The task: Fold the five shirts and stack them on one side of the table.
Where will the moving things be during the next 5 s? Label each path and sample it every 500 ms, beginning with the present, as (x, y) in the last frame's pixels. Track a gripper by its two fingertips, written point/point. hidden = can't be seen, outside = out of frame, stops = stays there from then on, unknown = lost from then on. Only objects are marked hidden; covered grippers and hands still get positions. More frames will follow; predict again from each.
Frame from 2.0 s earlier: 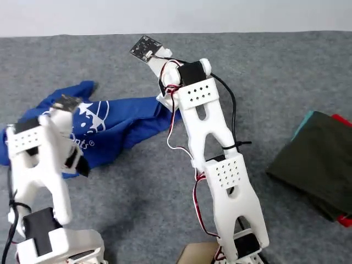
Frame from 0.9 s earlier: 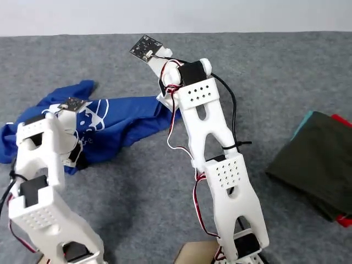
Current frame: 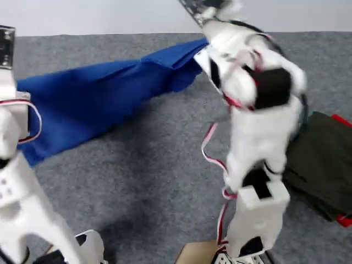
blue shirt with white print: (95, 99) (141, 113) (171, 139) (164, 134) (150, 121) (149, 111) (151, 102) (159, 93) (163, 106) (161, 124) (162, 128)
left gripper: (18, 88)/(14, 88) (7, 105)/(3, 105) (13, 120)/(8, 120) (36, 102)/(31, 102) (61, 78)/(56, 77) (71, 61)/(66, 61) (76, 47)/(72, 47) (86, 35)/(82, 35) (89, 54)/(85, 53) (87, 85)/(83, 83) (86, 104)/(82, 102)
right gripper: (205, 45)/(209, 40) (268, 47)/(272, 37) (300, 62)/(305, 51) (273, 51)/(278, 42) (233, 34)/(237, 27) (226, 23)/(230, 16) (226, 13)/(231, 7) (237, 8)/(242, 2) (225, 41)/(229, 36) (210, 84)/(213, 79) (206, 114)/(210, 109)

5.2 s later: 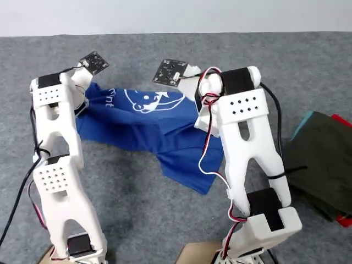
blue shirt with white print: (162, 129) (158, 129) (157, 129) (157, 129) (165, 126) (171, 123) stops
left gripper: (85, 109)/(81, 107) (76, 106)/(65, 100) (70, 95)/(61, 92) (66, 96)/(59, 95) (73, 103)/(65, 101) (83, 111)/(76, 108) (107, 120)/(102, 118) (117, 119)/(113, 117) (124, 115)/(119, 113) (111, 121)/(106, 118) (104, 122)/(99, 120)
right gripper: (204, 124)/(207, 119) (207, 128)/(218, 118) (211, 102)/(224, 95) (213, 113)/(224, 108) (227, 106)/(235, 103) (237, 99)/(243, 97) (231, 94)/(237, 91) (233, 91)/(238, 89) stops

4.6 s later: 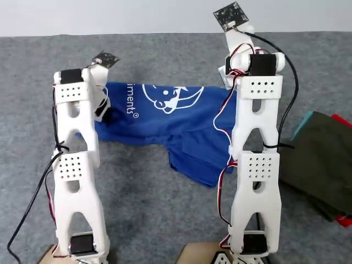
left gripper: (107, 122)/(103, 120) (103, 122)/(98, 120) (98, 122)/(94, 120) (93, 122)/(89, 120) (88, 122)/(83, 120) (87, 117)/(82, 115) (88, 111)/(83, 110) (80, 105)/(75, 104) (59, 99)/(55, 99) (39, 94)/(35, 94) (32, 103)/(28, 103)
right gripper: (234, 91)/(240, 89) (234, 91)/(239, 89) (233, 92)/(238, 89) (232, 92)/(237, 90) (229, 92)/(235, 90) (228, 98)/(235, 96) (226, 106)/(235, 102) (219, 116)/(229, 111) (205, 129)/(215, 124) (190, 143)/(200, 137) (178, 154)/(190, 148)

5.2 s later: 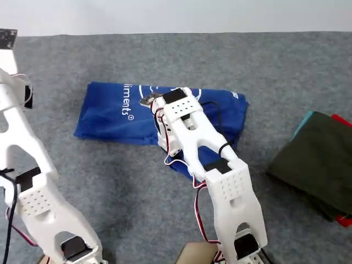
left gripper: (31, 108)/(26, 108) (29, 109)/(25, 109) (29, 109)/(25, 109) (30, 109)/(25, 109) (31, 111)/(26, 111) (32, 112)/(28, 112) (33, 113)/(29, 112) (37, 111)/(32, 110) (60, 101)/(55, 100) (131, 109)/(126, 108) (184, 155)/(178, 153)
right gripper: (174, 158)/(186, 152) (176, 159)/(184, 154) (175, 161)/(181, 158) (168, 161)/(173, 157) (156, 148)/(161, 144) (144, 136)/(149, 132) (135, 141)/(139, 137) (133, 136)/(137, 132) (169, 107)/(174, 104) (259, 91)/(265, 89) (317, 126)/(323, 127)

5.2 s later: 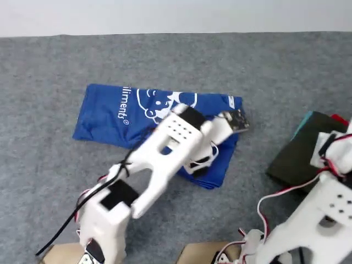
blue shirt with white print: (166, 127) (166, 127) (164, 124) (162, 121) (160, 119) (158, 117) (158, 117) stops
left gripper: (201, 175)/(195, 174) (207, 189)/(197, 183) (210, 174)/(204, 172) (212, 150)/(207, 148) (205, 134)/(201, 131) (193, 119)/(188, 117) (195, 122)/(191, 120) (197, 133)/(191, 131) (199, 130)/(190, 127) stops
right gripper: (335, 144)/(342, 146) (329, 154)/(335, 156) (329, 155)/(335, 157) (329, 155)/(335, 157) (329, 155)/(335, 157) (329, 155)/(335, 157) (329, 155)/(335, 157) (329, 155)/(335, 157) (329, 155)/(335, 157) (329, 155)/(335, 157) (327, 156)/(333, 159)

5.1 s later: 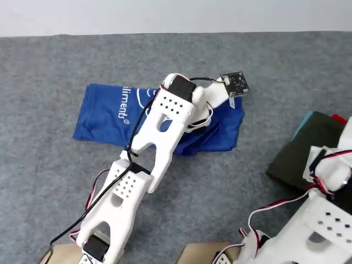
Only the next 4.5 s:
left gripper: (201, 131)/(191, 129) (192, 141)/(186, 139) (185, 131)/(180, 129) (184, 129)/(179, 127) (194, 121)/(189, 119) (194, 147)/(188, 146) (174, 134)/(169, 132) (169, 132)/(164, 130) (170, 120)/(165, 119) (181, 132)/(177, 130)

